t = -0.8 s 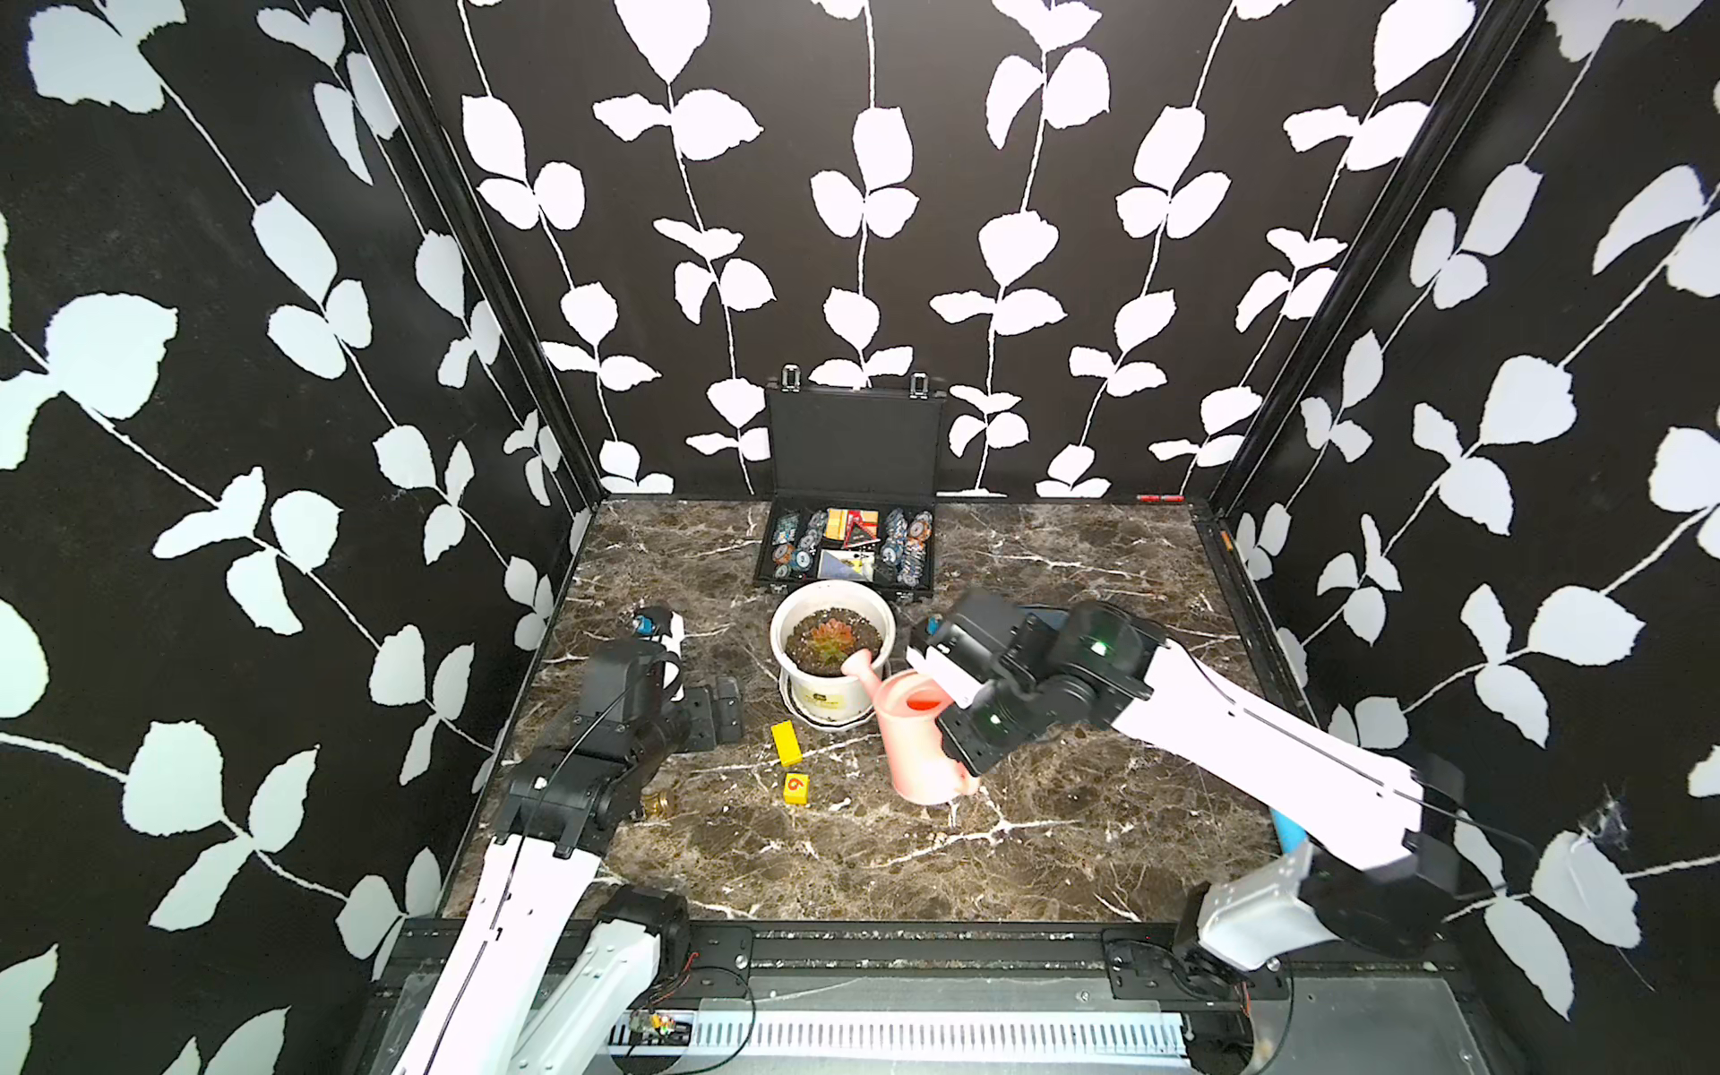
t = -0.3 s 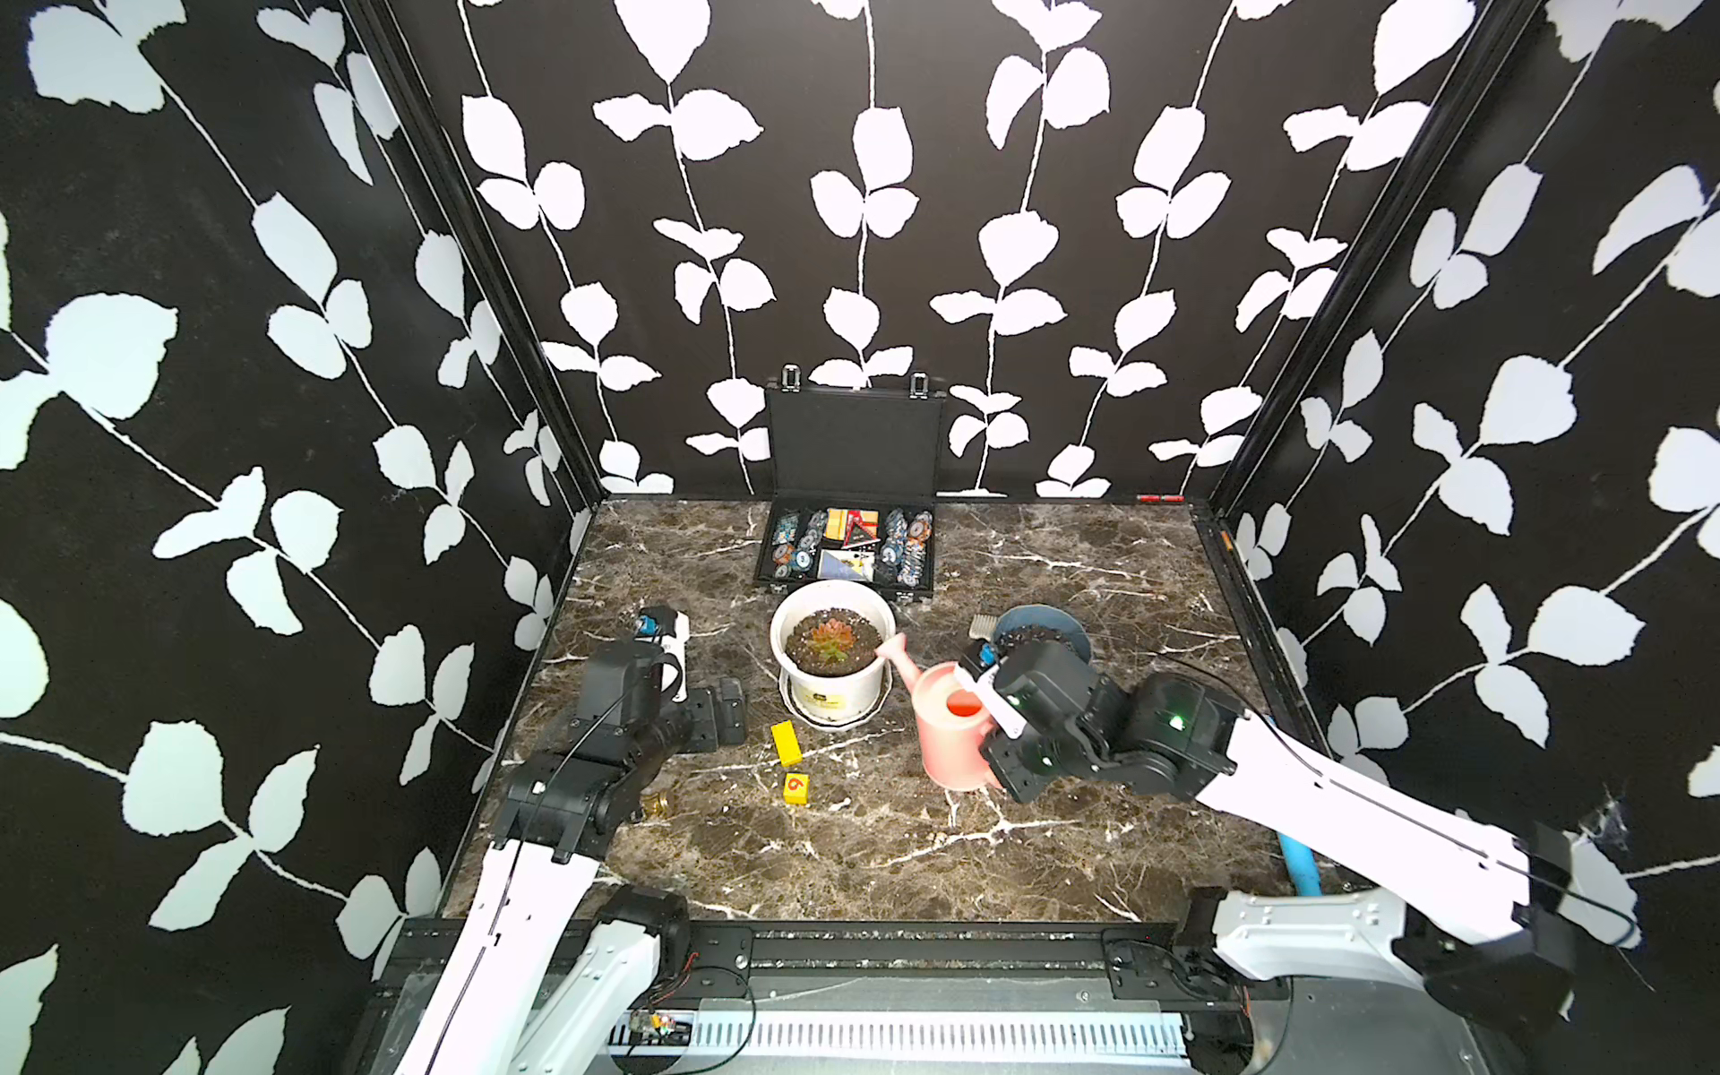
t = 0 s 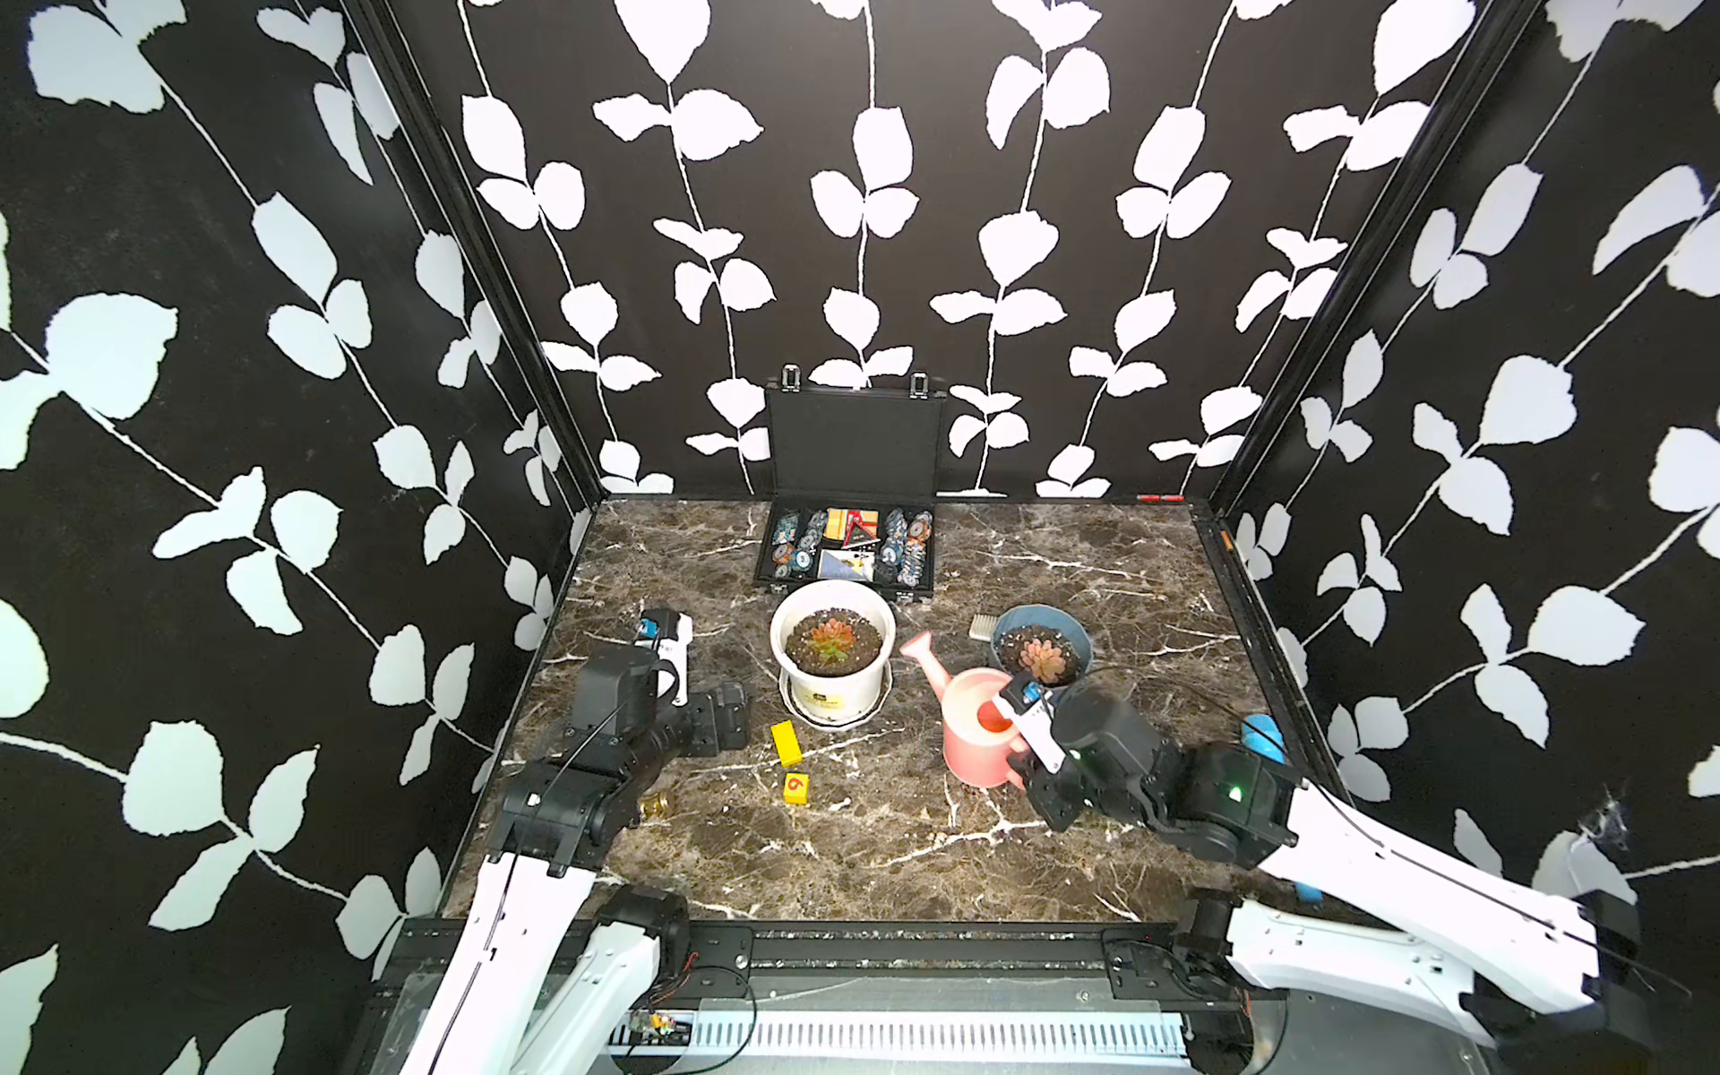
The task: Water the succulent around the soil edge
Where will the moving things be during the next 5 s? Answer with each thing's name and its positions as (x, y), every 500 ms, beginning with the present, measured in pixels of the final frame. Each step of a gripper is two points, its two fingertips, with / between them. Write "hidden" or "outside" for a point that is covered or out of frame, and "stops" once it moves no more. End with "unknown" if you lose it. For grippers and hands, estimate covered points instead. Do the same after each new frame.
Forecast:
robot's left gripper: (681, 693)/(754, 691) (681, 694)/(754, 692) (680, 694)/(753, 691) (678, 693)/(752, 691) (677, 693)/(751, 691) (646, 672)/(725, 667) (597, 579)/(679, 555) (549, 649)/(621, 613) (512, 696)/(579, 650) (551, 705)/(617, 670) (589, 677)/(657, 653)
robot's right gripper: (1010, 762)/(1020, 752) (991, 776)/(1001, 768) (977, 784)/(994, 774) (974, 784)/(999, 772) (974, 783)/(1001, 770) (1039, 629)/(1103, 619) (1203, 593)/(1276, 631) (1213, 657)/(1281, 702) (1173, 677)/(1247, 701) (1115, 656)/(1185, 657) (1111, 665)/(1181, 665)

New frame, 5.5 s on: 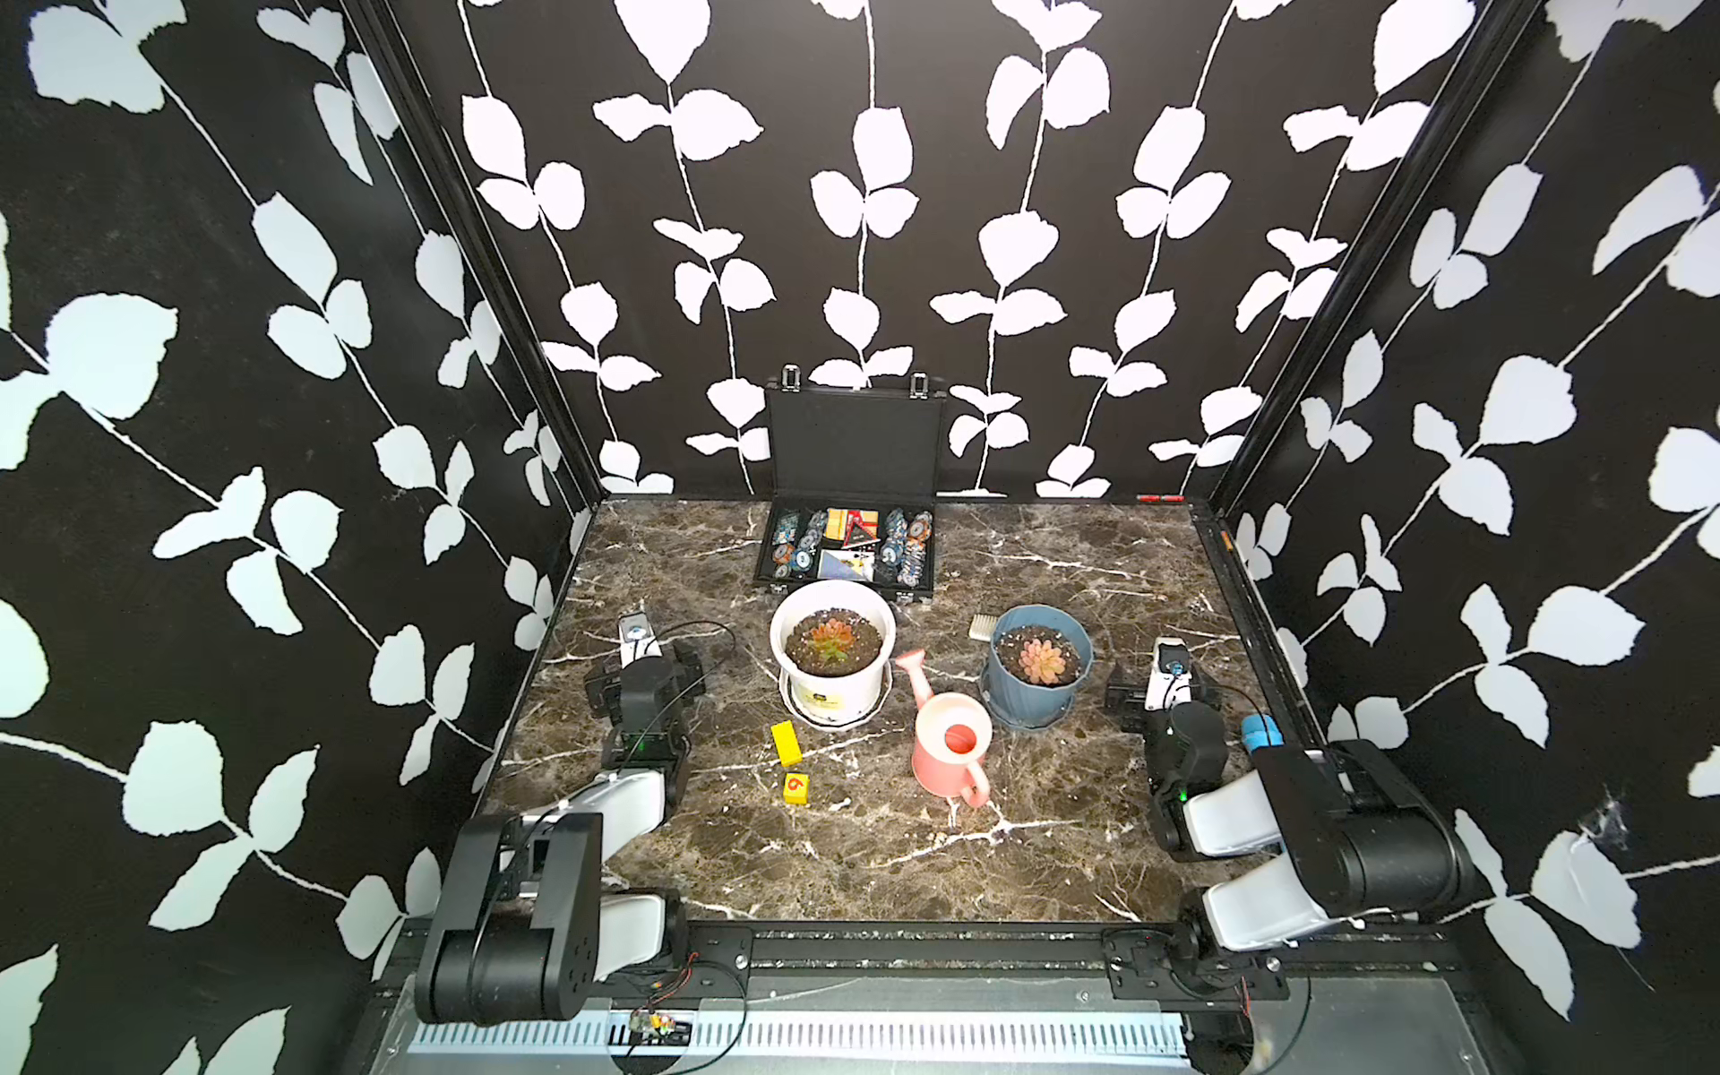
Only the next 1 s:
robot's left gripper: (603, 664)/(673, 646) (617, 660)/(685, 646) (660, 637)/(724, 637)
robot's right gripper: (1117, 661)/(1187, 664) (1122, 660)/(1193, 665) (1133, 631)/(1203, 643)

